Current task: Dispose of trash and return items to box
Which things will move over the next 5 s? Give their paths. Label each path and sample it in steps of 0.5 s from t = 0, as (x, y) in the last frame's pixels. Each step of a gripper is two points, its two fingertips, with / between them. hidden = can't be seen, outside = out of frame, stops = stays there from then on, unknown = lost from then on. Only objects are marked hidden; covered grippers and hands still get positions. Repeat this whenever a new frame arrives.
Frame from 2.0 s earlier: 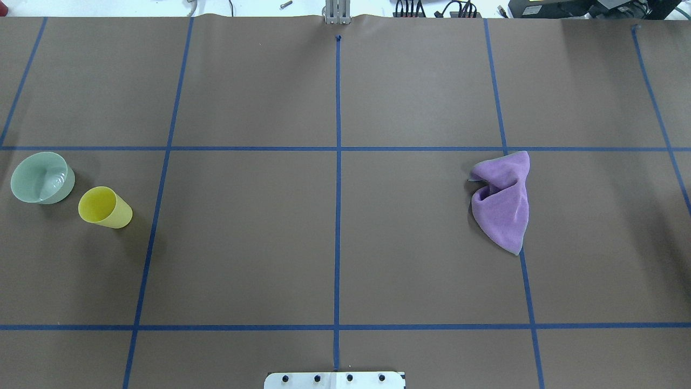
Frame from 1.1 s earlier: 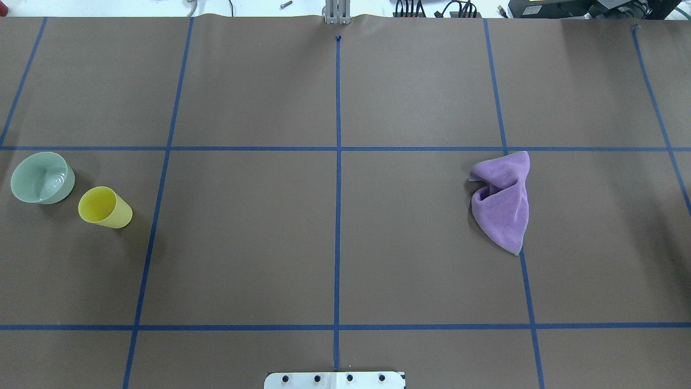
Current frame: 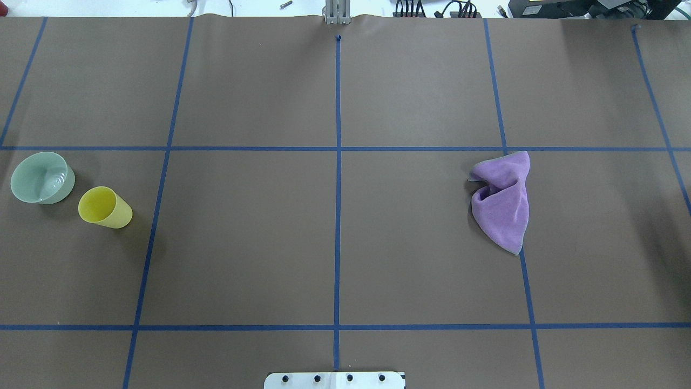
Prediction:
yellow cup: (105, 207) (105, 207) (105, 207) (105, 207) (105, 207) (105, 204) (63, 178) (1, 142) hidden hidden hidden
robot's left gripper: outside outside (38, 162)/(71, 170) (69, 191)/(98, 200) (80, 204)/(94, 209) (93, 205)/(93, 205) (48, 173)/(49, 174) outside outside outside outside
robot's right gripper: outside (690, 120)/outside (679, 122)/outside (682, 128)/outside (683, 130)/outside (683, 130)/outside (665, 118)/outside (609, 109)/(646, 114) (545, 116)/(583, 123) (494, 133)/(532, 139) (475, 164)/(515, 167)

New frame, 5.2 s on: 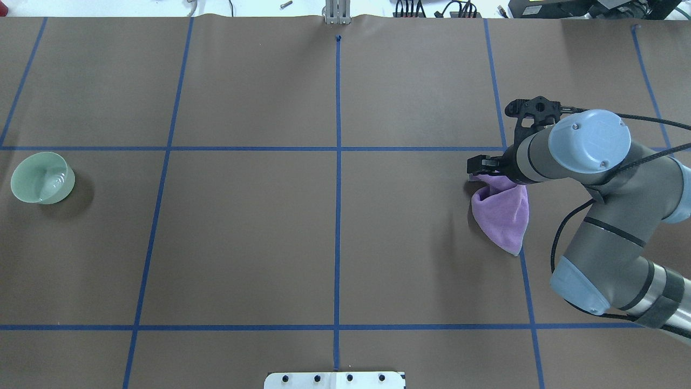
purple cloth: (503, 200) (503, 200) (503, 200) (506, 202) (531, 166) hidden hidden hidden hidden hidden hidden
robot's left gripper: outside outside outside outside outside outside outside/(21, 94) outside/(33, 98) (4, 92)/(37, 101) (1, 94)/(35, 103) (3, 115)/(36, 125)
robot's right gripper: (477, 169)/(519, 172) (490, 182)/(535, 179) (479, 185)/(519, 181) (517, 184)/(524, 183) (549, 150)/(550, 150) (616, 123)/(617, 122) outside outside outside outside outside

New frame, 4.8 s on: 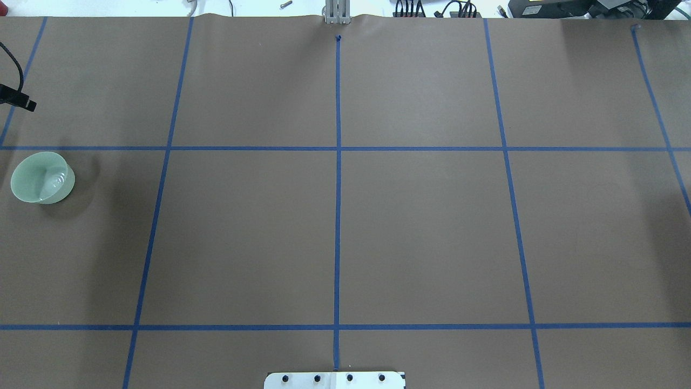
pale green bowl: (42, 178) (42, 178) (42, 178) (42, 178) (49, 175) (25, 153) hidden hidden hidden hidden hidden
robot's left gripper: (0, 101)/(35, 111) (8, 132)/(39, 141) (6, 152)/(33, 161) (22, 168)/(41, 176) (36, 170)/(38, 171) (8, 148)/(8, 149) outside outside outside outside outside

